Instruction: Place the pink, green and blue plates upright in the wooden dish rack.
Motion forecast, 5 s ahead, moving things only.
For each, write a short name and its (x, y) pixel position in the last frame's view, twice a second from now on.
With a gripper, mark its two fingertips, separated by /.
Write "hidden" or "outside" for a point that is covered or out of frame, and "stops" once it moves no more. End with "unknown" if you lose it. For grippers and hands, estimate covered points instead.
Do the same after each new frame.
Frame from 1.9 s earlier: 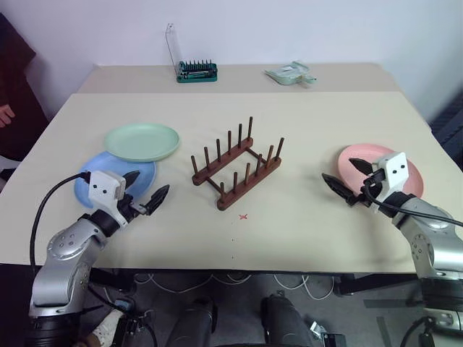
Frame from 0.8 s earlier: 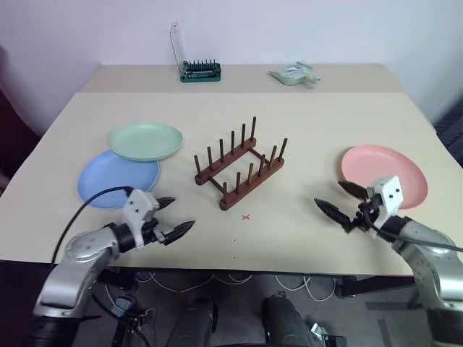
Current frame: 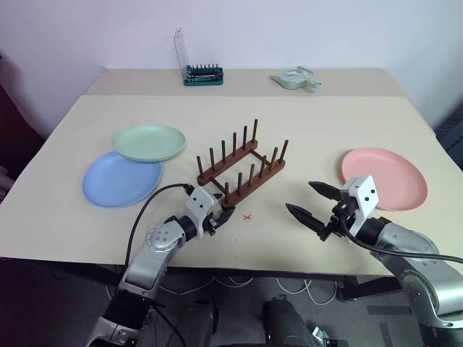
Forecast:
wooden dish rack: (242, 168) (258, 171) (273, 178) (276, 179) (272, 169) (268, 158) stops
pink plate: (382, 176) (382, 176) (382, 176) (382, 176) (382, 176) (382, 176) (382, 176) (380, 175) (389, 173) (407, 129) (315, 58)
left gripper: (223, 194)/(236, 207) (231, 197)/(237, 209) (234, 189)/(241, 212) (227, 215)/(230, 224) (236, 198)/(238, 201) (236, 183)/(239, 186) (236, 187)/(237, 189) (241, 202)/(243, 205) (244, 207)/(245, 210) (243, 207)/(245, 210) (237, 203)/(239, 205)
right gripper: (285, 203)/(308, 182) (286, 213)/(308, 192) (287, 215)/(310, 195) (304, 216)/(310, 210) (302, 198)/(305, 195) (300, 185)/(303, 183) (303, 192)/(306, 189) (342, 206)/(360, 196) (370, 200)/(374, 197) (376, 155)/(381, 153) (311, 71)/(315, 69)

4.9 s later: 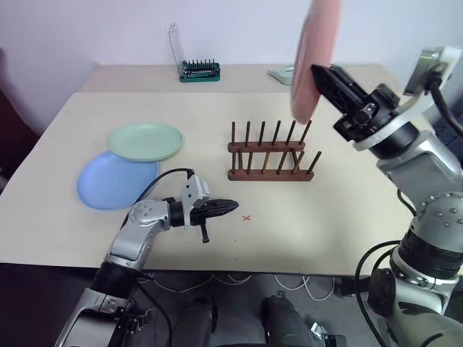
pink plate: (316, 52) (312, 81) (310, 110) (312, 130) stops
green plate: (143, 142) (143, 142) (143, 142) (143, 142) (143, 142) (143, 142) (143, 142) (149, 142) (163, 123) (205, 94) (237, 73)
left gripper: (237, 202)/(239, 205) (236, 203)/(238, 206) (236, 204)/(238, 207) (235, 203)/(237, 206) (213, 169)/(221, 179) (133, 158)/(154, 158) (99, 153)/(123, 146) (110, 150)/(122, 146) (121, 129)/(124, 127) (156, 90)/(159, 89) (183, 60)/(187, 59)
right gripper: (311, 67)/(315, 65) (310, 88)/(314, 87) (309, 107)/(314, 106) (321, 109)/(332, 108) (360, 83)/(394, 69) (287, 137)/(311, 106) (249, 171)/(266, 133) (253, 172)/(270, 136) (253, 167)/(269, 131) (241, 154)/(248, 127) (231, 138)/(231, 127)

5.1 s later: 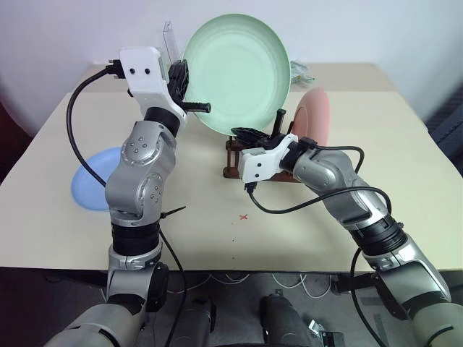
pink plate: (312, 132) (312, 132) (312, 132) (312, 132) (312, 132) (311, 134) (322, 137) (326, 138) stops
green plate: (236, 74) (237, 68) (255, 64) (263, 90) (270, 109) (272, 124) (272, 129) stops
blue plate: (115, 179) (115, 179) (115, 179) (115, 179) (115, 179) (115, 179) (115, 179) (115, 179) (115, 179) (116, 176) (126, 102)
left gripper: (182, 61)/(186, 60) (87, 46)/(120, 20) (171, 132)/(198, 148) (206, 160)/(227, 183) (212, 170)/(232, 194) (212, 169)/(232, 194) (214, 166)/(235, 190) (167, 169)/(186, 181) (88, 179)/(103, 169) (76, 183)/(81, 179) (77, 107)/(80, 106)
right gripper: (232, 133)/(231, 129) (229, 127)/(227, 121) (237, 100)/(247, 94) (251, 103)/(261, 100) (263, 105)/(271, 105) (264, 108)/(272, 108) (265, 103)/(286, 106) (247, 102)/(271, 89) (217, 120)/(237, 81) (213, 129)/(232, 86) (211, 141)/(224, 99)

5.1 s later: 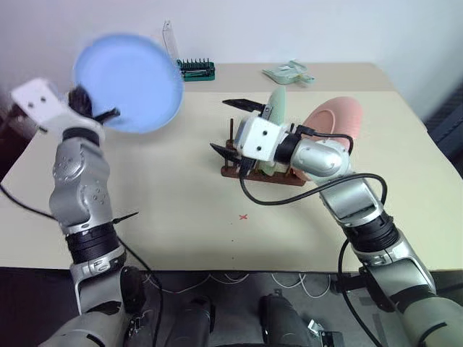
green plate: (272, 130) (272, 130) (272, 130) (272, 130) (272, 130) (271, 130) (269, 129) (266, 129) (267, 129) (274, 132) (283, 136)
blue plate: (128, 83) (191, 64) (200, 67) (205, 69) (212, 57) (220, 58) (221, 74) (223, 91) (227, 109) (230, 126) (231, 127)
left gripper: (77, 88)/(80, 87) (135, 53)/(140, 51) (144, 59)/(149, 57) (136, 71)/(151, 69) (109, 117)/(140, 117) (129, 145)/(163, 153) (141, 148)/(174, 158) (153, 151)/(184, 164) (158, 152)/(188, 166) (160, 152)/(190, 167) (174, 159)/(201, 175)
right gripper: (210, 143)/(222, 101) (200, 142)/(207, 100) (201, 137)/(202, 118) (199, 129)/(198, 124) (194, 108)/(197, 102) (197, 91)/(204, 87) (204, 89)/(211, 86) (210, 86)/(217, 86) (218, 93)/(224, 93) (219, 101)/(233, 101) (234, 110)/(254, 109)

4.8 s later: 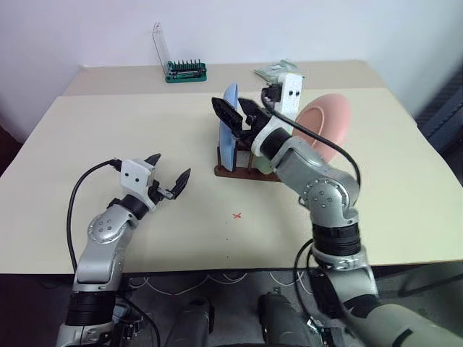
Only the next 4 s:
pink plate: (318, 136) (322, 137) (326, 138) (326, 138) (327, 140) (325, 140) (323, 139) (309, 137) (309, 137)
green plate: (281, 135) (286, 137) (290, 138) (290, 138) (272, 132) stops
left gripper: (161, 153)/(191, 168) (192, 167)/(217, 187) (217, 179)/(237, 204) (215, 188)/(234, 214) (214, 188)/(234, 214) (219, 184)/(239, 209) (223, 179)/(243, 204) (220, 181)/(242, 206) (158, 166)/(182, 184)
right gripper: (212, 98)/(238, 98) (267, 129)/(279, 127) (310, 156)/(311, 152) (306, 158)/(308, 155) (278, 150)/(280, 145) (343, 150)/(345, 146) (340, 145)/(342, 140) (339, 154)/(341, 150) (367, 162)/(370, 159)

